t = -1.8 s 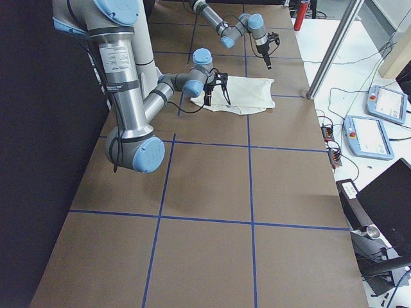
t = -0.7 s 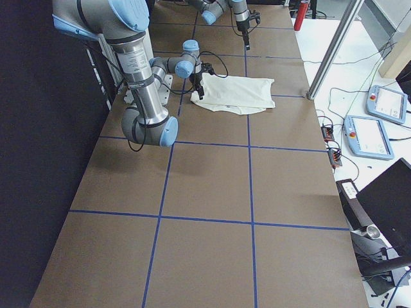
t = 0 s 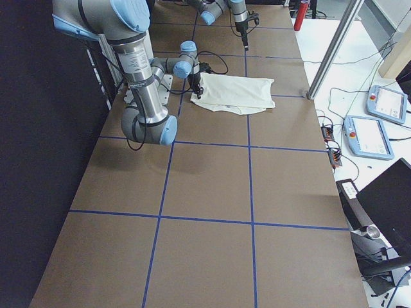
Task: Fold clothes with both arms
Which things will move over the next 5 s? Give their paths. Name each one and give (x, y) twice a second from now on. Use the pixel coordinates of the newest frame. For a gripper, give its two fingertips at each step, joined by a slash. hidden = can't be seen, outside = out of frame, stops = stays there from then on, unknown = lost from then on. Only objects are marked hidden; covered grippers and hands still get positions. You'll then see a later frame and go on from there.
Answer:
robot's right gripper: (196, 96)/(200, 99) (196, 97)/(199, 98) (202, 97)/(202, 98) (203, 106)/(203, 106) (197, 112)/(197, 112) (200, 110)/(201, 114) (220, 102)/(224, 112) (227, 104)/(231, 113) (228, 107)/(232, 116) (233, 115)/(237, 124) (242, 117)/(247, 126)

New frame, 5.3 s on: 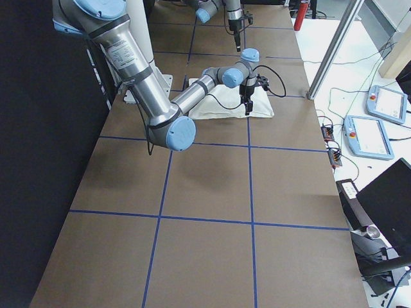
robot's left gripper: (238, 46)/(239, 52) (213, 62)/(216, 68) (195, 74)/(199, 80) (193, 75)/(196, 82) (193, 77)/(196, 83) (193, 80)/(196, 85) (194, 83)/(194, 83) stops
robot's right gripper: (242, 104)/(247, 115) (233, 92)/(235, 104) (224, 83)/(225, 96) (222, 82)/(223, 95) (222, 83)/(222, 95) (222, 83)/(222, 96) (222, 83)/(222, 96) (218, 84)/(216, 96) (203, 94)/(196, 104) (196, 103)/(187, 112) (194, 105)/(186, 114)

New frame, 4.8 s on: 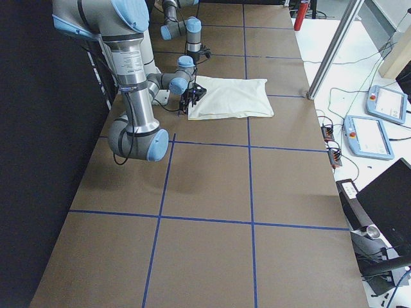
cream shirt: (229, 98) (229, 98) (230, 98) (229, 98) (224, 96) (220, 94) (223, 95) (231, 96) (237, 97) stops
robot's left gripper: (193, 80)/(193, 80) (193, 80)/(194, 80) (193, 80)/(194, 81) (194, 80)/(194, 80) (191, 76)/(191, 76) (182, 71)/(182, 71) (196, 67)/(196, 68) (227, 73)/(227, 73) (244, 73)/(244, 74) (252, 71)/(255, 74) (248, 60)/(252, 64)
robot's right gripper: (194, 105)/(186, 113) (193, 107)/(187, 113) (192, 108)/(190, 111) (193, 107)/(193, 107) (190, 101)/(189, 102) (181, 91)/(180, 91) (201, 90)/(201, 90) (229, 92)/(229, 92) (247, 97)/(246, 98) (257, 96)/(251, 103) (251, 83)/(245, 94)

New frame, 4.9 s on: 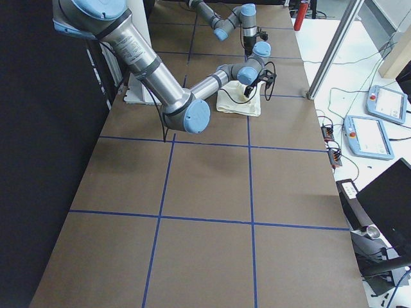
robot's left gripper: (249, 62)/(253, 66) (246, 56)/(249, 60) (245, 53)/(248, 57) (244, 53)/(248, 57) (244, 52)/(248, 56) (245, 42)/(247, 46) (253, 8)/(251, 14) outside outside outside outside
robot's right gripper: (254, 86)/(247, 96) (235, 82)/(231, 92) (231, 86)/(230, 95) (247, 92)/(248, 101) (261, 90)/(262, 100) (277, 93)/(280, 104) (289, 123)/(296, 137) (280, 169)/(287, 188) (264, 192)/(270, 214) (244, 200)/(248, 223) (232, 197)/(233, 220)

